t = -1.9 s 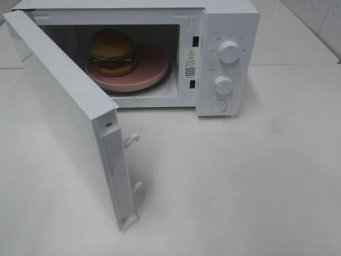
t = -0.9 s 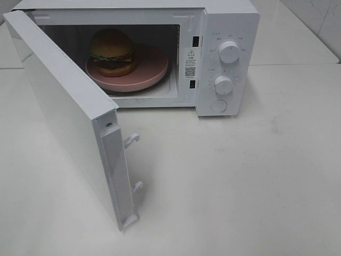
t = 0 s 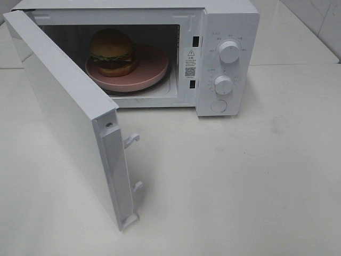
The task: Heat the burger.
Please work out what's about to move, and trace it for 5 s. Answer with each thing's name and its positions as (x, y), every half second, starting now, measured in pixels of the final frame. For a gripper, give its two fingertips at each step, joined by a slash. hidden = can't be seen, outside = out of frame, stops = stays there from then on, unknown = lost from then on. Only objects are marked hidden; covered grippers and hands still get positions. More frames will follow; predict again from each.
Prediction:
white microwave door: (73, 113) (73, 113) (73, 113) (73, 113) (73, 113) (73, 113) (73, 113) (84, 105) (102, 88) (106, 79) (109, 69)
left gripper: outside outside outside outside outside outside outside (55, 90)/(57, 95) (88, 82)/(91, 87) (112, 75)/(115, 79) (135, 67)/(140, 70)

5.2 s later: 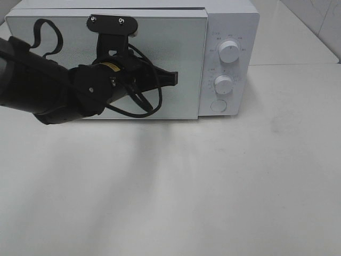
left gripper: (145, 64)/(150, 67) (156, 61)/(160, 64) (163, 53)/(168, 57) (151, 85)/(157, 89) (102, 116)/(107, 115) (62, 141)/(68, 136) outside outside outside outside outside

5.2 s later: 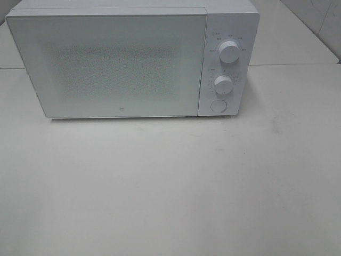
right gripper: outside outside outside outside outside outside (319, 76)/(336, 71) (286, 88)/(318, 86) (249, 99)/(283, 100) (222, 99)/(256, 101) (213, 91)/(248, 92)

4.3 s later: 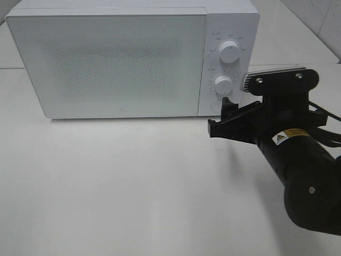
right gripper: (225, 102)/(260, 105) (216, 94)/(251, 96) (209, 86)/(244, 87) (207, 80)/(242, 81) (204, 82)/(240, 83) (208, 84)/(236, 85) (214, 84)/(232, 85) (214, 82)/(232, 86) (217, 79)/(230, 89) (221, 77)/(225, 92) (224, 76)/(220, 93)

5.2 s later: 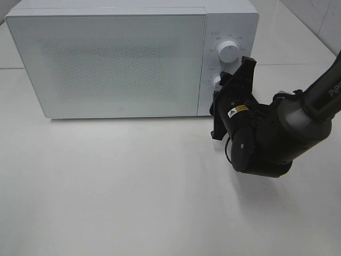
right gripper: (225, 76)/(218, 93) (225, 76)/(218, 93) (224, 76)/(219, 93) (221, 76)/(218, 108) (208, 91)/(230, 116) (221, 116)/(229, 102) (250, 129)/(251, 107) (291, 135)/(289, 125) outside outside outside

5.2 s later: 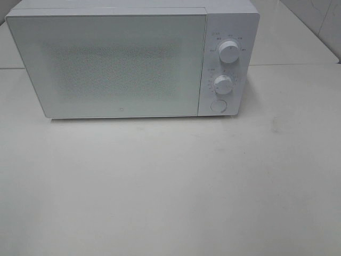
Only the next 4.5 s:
right gripper: outside outside outside outside (323, 72)/(325, 64) (284, 90)/(288, 85) (251, 110)/(256, 108) (230, 116)/(235, 115) (220, 117)/(225, 118) (228, 114)/(231, 118)

